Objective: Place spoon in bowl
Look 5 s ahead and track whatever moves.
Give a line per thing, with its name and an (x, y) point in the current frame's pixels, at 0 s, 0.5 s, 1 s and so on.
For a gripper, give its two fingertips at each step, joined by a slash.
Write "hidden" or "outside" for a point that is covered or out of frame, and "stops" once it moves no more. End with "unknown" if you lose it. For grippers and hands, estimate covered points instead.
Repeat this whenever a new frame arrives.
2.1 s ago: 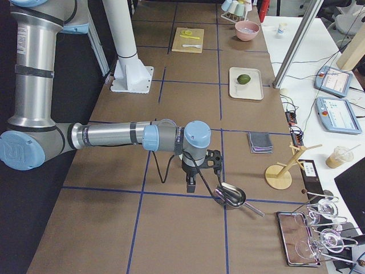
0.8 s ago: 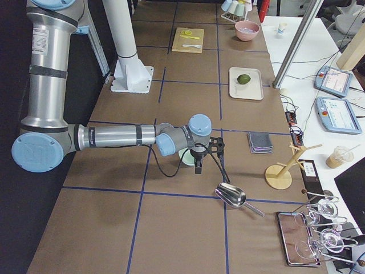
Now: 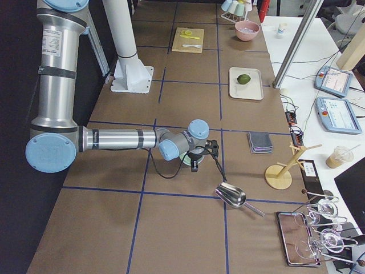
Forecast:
light green bowl: (191, 156) (194, 153) (200, 144) (211, 121) (214, 102) (205, 89) (196, 76) (194, 77) stops
robot's left gripper: outside/(200, 0) outside/(200, 0) outside/(200, 0) outside/(200, 0) outside/(200, 0) outside/(200, 0) outside/(200, 0) outside/(200, 0) outside/(200, 0) outside outside
robot's right gripper: (193, 157)/(193, 171) (194, 163)/(194, 164) (203, 149)/(203, 150) (213, 125)/(213, 126) (212, 101)/(212, 102) (202, 82)/(202, 83) (192, 79)/(192, 79) (191, 80)/(191, 81) (204, 73)/(199, 81) (221, 81)/(218, 92) (230, 116)/(232, 130)

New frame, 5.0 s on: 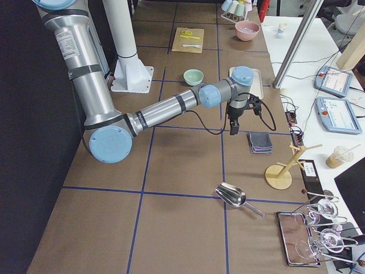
white spoon: (192, 46) (192, 46) (192, 46) (192, 46) (192, 46) (192, 46) (192, 46) (192, 46) (192, 49) (191, 52) (190, 55)
robot's left gripper: outside outside/(207, 2) (209, 11)/(206, 15) (200, 30)/(198, 35) (194, 40)/(192, 46) (193, 43)/(192, 47) (193, 45)/(192, 49) (193, 46)/(192, 48) (193, 47)/(192, 48) (194, 46)/(193, 47) (192, 54)/(191, 55)
robot's right gripper: (230, 117)/(232, 132) (214, 161)/(218, 179) (198, 174)/(201, 194) (197, 175)/(200, 195) (195, 176)/(198, 196) (194, 177)/(196, 197) (193, 177)/(195, 197) (193, 177)/(194, 197) (192, 177)/(194, 197) (191, 176)/(193, 196) (188, 175)/(189, 195)

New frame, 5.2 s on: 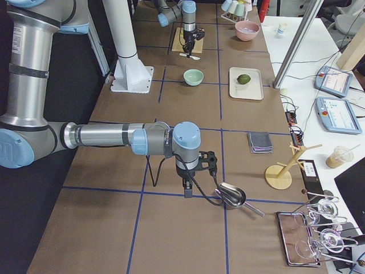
white spoon: (190, 56) (191, 67) (190, 71) (189, 74) stops
robot's left gripper: (190, 57)/(189, 58) (191, 69)/(190, 70) (193, 69)/(189, 73) (197, 60)/(191, 67) (211, 35)/(205, 41) (217, 7)/(213, 12) outside outside stops

